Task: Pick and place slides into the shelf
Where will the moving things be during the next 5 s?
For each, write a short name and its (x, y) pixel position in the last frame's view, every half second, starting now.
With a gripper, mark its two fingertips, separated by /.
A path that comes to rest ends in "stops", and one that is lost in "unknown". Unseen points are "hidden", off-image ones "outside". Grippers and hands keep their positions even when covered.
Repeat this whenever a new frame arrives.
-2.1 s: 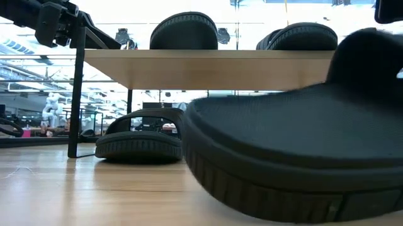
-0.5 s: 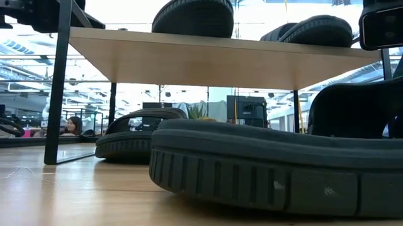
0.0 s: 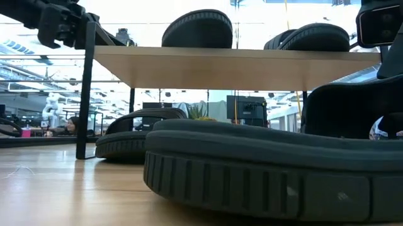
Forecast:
black slide sandal: (299, 158) (299, 159) (293, 158) (290, 159) (289, 160) (287, 161) (286, 162) (284, 164) (283, 159) (270, 139) (264, 31)
robot's left gripper: (123, 59)/(122, 59) (126, 57)/(126, 58) (117, 42)/(115, 44) outside (147, 45)/(144, 47) (214, 19)/(184, 36) (305, 30)/(295, 65) (316, 64)/(309, 94) (315, 78)/(315, 80) (300, 42)/(300, 42) outside
robot's right gripper: (361, 74)/(369, 121) (362, 74)/(369, 121) (363, 90)/(370, 134) (373, 80)/(372, 130) (369, 76)/(369, 127) (366, 76)/(365, 127) (355, 74)/(357, 123) (346, 71)/(350, 119) (340, 71)/(342, 117) outside/(335, 44) outside

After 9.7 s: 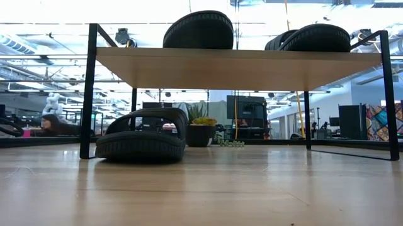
black slide sandal: hidden hidden hidden (148, 2) (252, 9) (327, 70) (337, 85) (337, 91) (331, 119) (331, 143) (337, 138)
robot's right gripper: outside outside outside outside outside outside (334, 36)/(334, 36) (309, 58)/(309, 58) (304, 100)/(304, 100) (313, 128)/(309, 125) (297, 91)/(286, 83)

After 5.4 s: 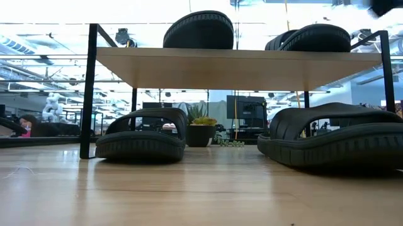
black slide sandal: (337, 138) (337, 138) (331, 138) (325, 138) (321, 137) stops
robot's right gripper: (350, 16)/(330, 21) outside (374, 138)/(374, 138) (331, 157)/(331, 157) (335, 160)/(335, 160) (319, 64)/(319, 64) outside outside outside outside outside

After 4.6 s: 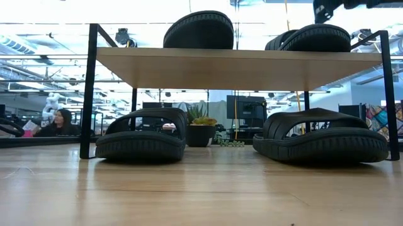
robot's left gripper: outside outside (82, 3)/(82, 3) (87, 19)/(87, 19) (90, 33)/(90, 33) (88, 36)/(88, 36) (86, 50)/(86, 50) stops
robot's right gripper: outside outside (309, 13)/(309, 13) (307, 16)/(307, 16) (310, 15)/(310, 15) (318, 16)/(318, 16) (324, 20)/(324, 20) stops

